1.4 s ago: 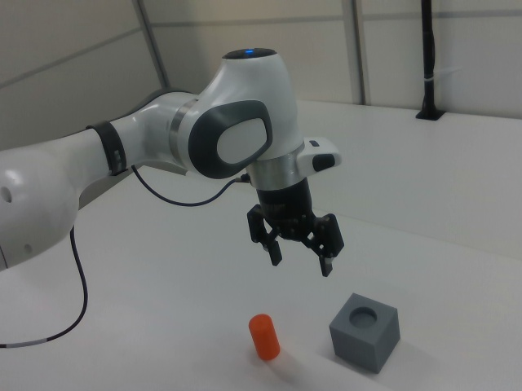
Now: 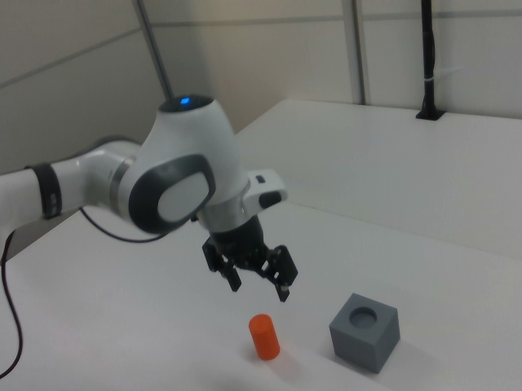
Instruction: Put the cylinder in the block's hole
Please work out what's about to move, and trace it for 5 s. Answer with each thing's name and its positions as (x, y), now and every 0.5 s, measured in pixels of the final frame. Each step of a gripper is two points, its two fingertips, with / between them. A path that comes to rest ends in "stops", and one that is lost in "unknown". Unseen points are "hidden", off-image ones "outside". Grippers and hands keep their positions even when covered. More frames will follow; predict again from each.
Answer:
orange cylinder: (264, 337) (264, 337) (264, 337) (263, 336) (274, 327) (308, 301) (333, 288) (345, 296) (356, 304) (361, 305) (361, 305)
gripper: (284, 297)/(240, 288) (278, 317)/(236, 310) (274, 330)/(234, 324) (276, 325)/(244, 321) (274, 323)/(253, 320) (302, 286)/(281, 282) (355, 280)/(333, 271) (369, 285)/(347, 276) (371, 297)/(349, 288) (374, 299)/(347, 287) (365, 277)/(321, 261)

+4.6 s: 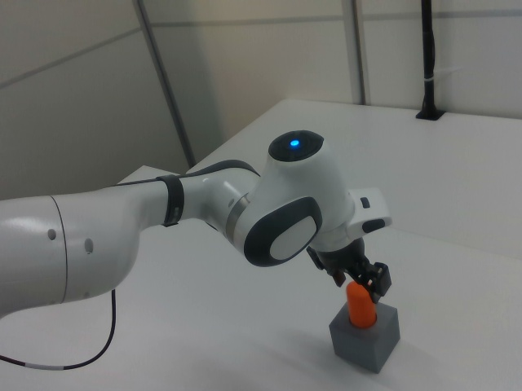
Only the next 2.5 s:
gripper: (377, 298)/(344, 284) (359, 273)/(314, 260) (338, 268)/(292, 256) (311, 256)/(272, 243) (305, 256)/(265, 243) (305, 256)/(266, 244)

